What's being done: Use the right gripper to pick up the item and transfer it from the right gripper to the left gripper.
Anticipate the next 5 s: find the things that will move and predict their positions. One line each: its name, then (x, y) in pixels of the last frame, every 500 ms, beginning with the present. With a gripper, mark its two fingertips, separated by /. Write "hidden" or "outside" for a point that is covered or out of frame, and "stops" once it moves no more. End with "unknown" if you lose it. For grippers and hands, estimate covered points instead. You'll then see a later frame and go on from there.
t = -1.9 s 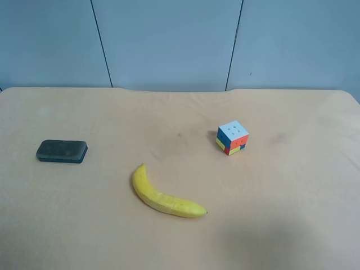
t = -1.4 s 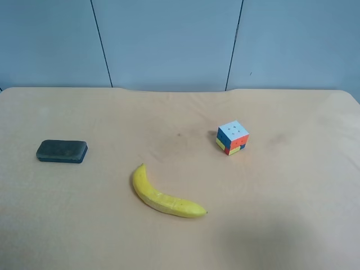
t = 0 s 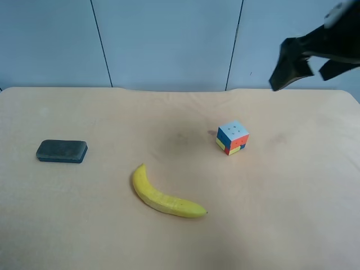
multicolored puzzle cube: (232, 138) (232, 138) (232, 138) (232, 138) (232, 139) (227, 123) (196, 112) (165, 102) (134, 92) (123, 88) (111, 80)
right gripper: (274, 90)/(324, 79) (222, 120)/(261, 109) (220, 139)/(256, 125) (220, 147)/(249, 133) (223, 142)/(242, 130) (219, 127)/(238, 114) (187, 116)/(209, 104) (156, 105)/(180, 94) (124, 94)/(151, 84) (112, 92)/(141, 80) (98, 82)/(129, 75)

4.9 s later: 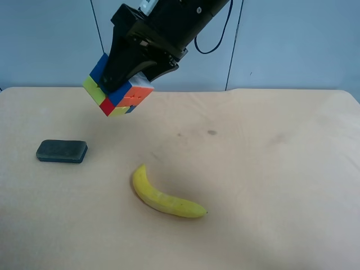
multicolored puzzle cube: (118, 86) (74, 55) (39, 59) (30, 69) (38, 70) (56, 71) (64, 73) (63, 72) (65, 74) (71, 80) (71, 80)
left gripper: outside (8, 142)/(0, 97) (49, 111)/(4, 69) (79, 97)/(26, 60) (88, 98)/(36, 61) (88, 94)/(42, 62) (86, 90)/(46, 62) (84, 89)/(48, 63) (85, 92)/(50, 65) (89, 100)/(57, 70) (89, 101)/(57, 70)
right gripper: (105, 88)/(136, 78) (60, 52)/(97, 59) (16, 54)/(64, 64) (6, 60)/(55, 71) (18, 61)/(63, 72) (35, 63)/(76, 73) (43, 64)/(82, 76) (43, 64)/(82, 76) (37, 58)/(87, 76) (25, 44)/(98, 76) (38, 32)/(108, 68)

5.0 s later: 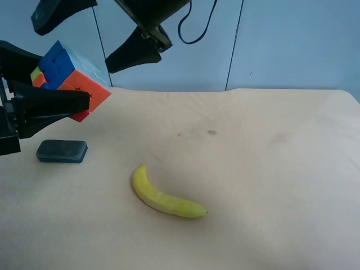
multicolored puzzle cube: (71, 80) (71, 81) (71, 81) (72, 82) (72, 83) (73, 83) (73, 84) (73, 84) (72, 83) (77, 80) (90, 75)
left gripper: (89, 101)/(57, 70) (89, 101)/(57, 71) (89, 101)/(57, 71) (90, 102)/(57, 72) (90, 103)/(58, 72) (90, 103)/(58, 73) (90, 104)/(58, 73) (90, 105)/(58, 73) (90, 104)/(57, 72) (93, 98)/(64, 70) (102, 87)/(80, 66)
right gripper: (38, 32)/(108, 68) (158, 29)/(219, 27) (252, 52)/(314, 28) (291, 119)/(346, 95) (313, 146)/(352, 141) (334, 174)/(359, 187) (343, 205)/(359, 219) (346, 222)/(359, 236) (349, 217)/(359, 231) (357, 210)/(359, 223) outside

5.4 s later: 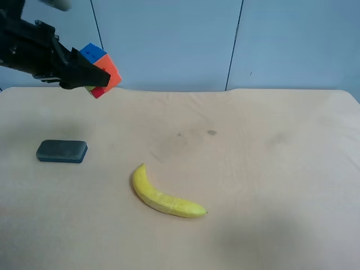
multicolored puzzle cube: (99, 71) (96, 93) (93, 98) (93, 109) (94, 114) stops
left gripper: (109, 80)/(92, 64) (107, 100)/(94, 87) (106, 103)/(93, 93) (108, 113)/(101, 99) (88, 98)/(75, 70) (53, 62)/(22, 14) outside outside outside outside outside

